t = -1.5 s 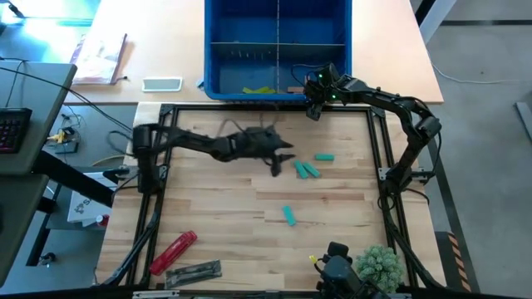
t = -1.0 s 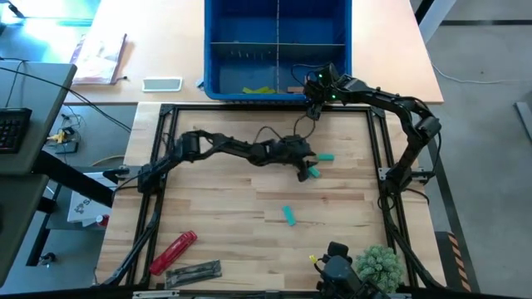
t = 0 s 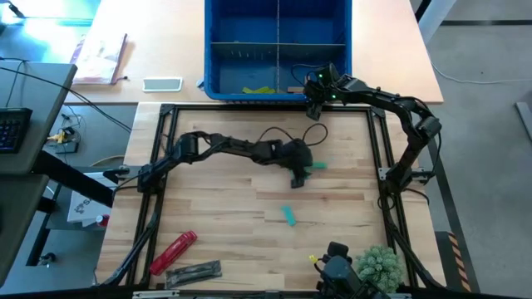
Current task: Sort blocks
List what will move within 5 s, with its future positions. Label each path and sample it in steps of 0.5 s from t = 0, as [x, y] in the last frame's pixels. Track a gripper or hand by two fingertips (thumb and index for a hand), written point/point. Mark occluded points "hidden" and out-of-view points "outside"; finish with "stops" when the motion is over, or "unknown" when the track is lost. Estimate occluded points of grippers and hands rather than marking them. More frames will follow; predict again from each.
teal block: [303, 170] [282, 170] [262, 170] [246, 169] stops
teal block: [317, 165] [297, 169] [277, 172] [259, 175] [253, 175] hidden [253, 175] [253, 175] [253, 175] hidden hidden
robot's left gripper: [310, 167]/[310, 174] [292, 156]/[293, 164] [286, 161]/[287, 168] [260, 163]/[259, 171] [280, 174]/[277, 182] [289, 193]/[286, 201] [294, 212]/[291, 220] [296, 220]/[292, 228] [285, 203]/[282, 211] [270, 194]/[265, 200] [278, 192]/[267, 199]

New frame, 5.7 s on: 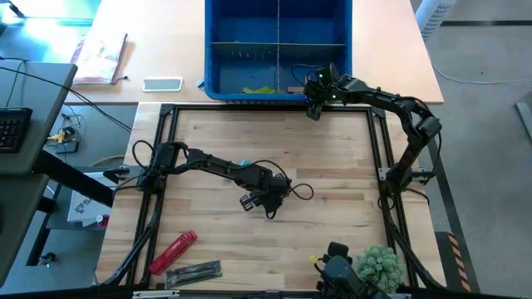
teal block: hidden hidden hidden [337, 173] [352, 170] stops
robot's left gripper: [270, 197]/[263, 202] [266, 196]/[262, 199] [268, 168]/[268, 168] [261, 116]/[261, 116] [291, 143]/[291, 144] [321, 166]/[321, 173] [299, 179]/[298, 183] [267, 180]/[267, 184] [260, 175]/[261, 182] [257, 168]/[259, 176] [253, 169]/[256, 179]

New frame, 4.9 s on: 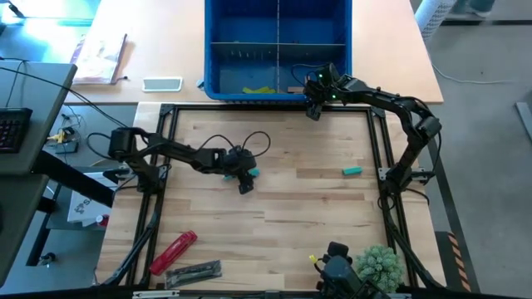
teal block: [250, 173] [251, 174] [254, 168] [263, 137] [249, 73] [237, 27] [237, 14] hidden hidden hidden hidden
hand on the left: outside outside outside outside [219, 281]/[198, 267] [214, 244]/[195, 228] [217, 216]/[197, 198] [213, 224]/[192, 203] [195, 264]/[175, 251] outside outside
robot's left gripper: [253, 167]/[256, 177] [253, 174]/[254, 181] [256, 174]/[256, 177] [271, 136]/[272, 139] [254, 65]/[256, 68] [236, 16]/[239, 18] [239, 5]/[242, 8] [233, 6]/[243, 13] [238, 20]/[245, 32] [239, 100]/[243, 112] [215, 129]/[220, 137]

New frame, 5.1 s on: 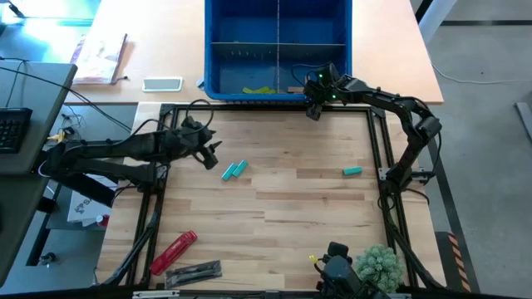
teal block: [229, 171] [229, 171] [229, 171] [229, 171] [230, 171] [229, 171] [227, 168] [232, 133] [237, 102] [240, 76] [240, 72]
robot's left gripper: [216, 132]/[221, 140] [221, 147]/[224, 155] [219, 165]/[223, 172] [221, 170]/[227, 179] [227, 170]/[233, 179] [225, 172]/[231, 176] [227, 178]/[229, 180] [232, 140]/[234, 143] [239, 90]/[241, 93] [244, 64]/[246, 67] [238, 69]/[241, 72]

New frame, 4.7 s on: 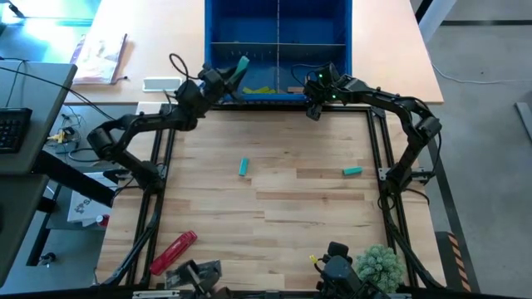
hand on the left: [214, 292]/[190, 286] [218, 296]/[196, 291] [215, 272]/[192, 262] [212, 248]/[188, 233] [209, 223]/[184, 204] [198, 256]/[173, 231] outside outside outside outside outside
robot's left gripper: [242, 65]/[244, 68] [240, 74]/[242, 77] [242, 49]/[244, 52] [239, 21]/[242, 23] [225, 12]/[236, 19] [225, 11]/[236, 21] [227, 67]/[238, 77] [230, 125]/[239, 134] [236, 151]/[245, 159] [240, 163]/[247, 171] [238, 165]/[246, 171]

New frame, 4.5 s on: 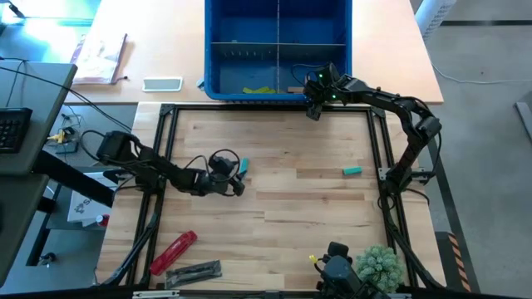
teal block: [244, 167] [246, 167] [249, 167] [252, 162] [256, 155] [256, 80] [243, 29] [238, 33] hidden hidden hidden
hand on the left: outside outside outside outside outside [218, 282]/[198, 269] [216, 236]/[196, 216] [205, 242]/[185, 217] [196, 262]/[177, 233] outside outside
robot's left gripper: [240, 164]/[247, 171] [238, 165]/[246, 171] [243, 166]/[251, 172] [250, 170]/[252, 174] [259, 160]/[260, 163] [260, 80]/[262, 84] [242, 24]/[246, 28] [231, 11]/[240, 18] [234, 28]/[239, 37] [249, 88]/[251, 96] [283, 122]/[284, 133]

